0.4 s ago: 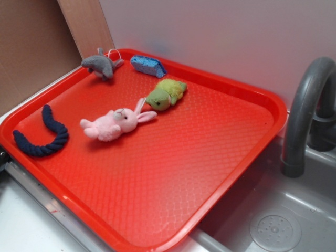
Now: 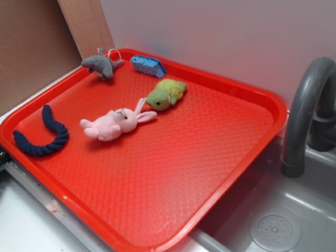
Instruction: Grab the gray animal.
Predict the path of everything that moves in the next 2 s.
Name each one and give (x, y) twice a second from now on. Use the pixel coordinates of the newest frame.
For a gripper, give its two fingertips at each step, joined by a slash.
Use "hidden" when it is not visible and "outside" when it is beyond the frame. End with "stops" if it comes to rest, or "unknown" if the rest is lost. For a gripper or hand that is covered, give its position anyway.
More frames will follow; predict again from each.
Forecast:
robot's right gripper: outside outside outside/(31, 9) (45, 45)/(73, 28) (66, 66)/(93, 52)

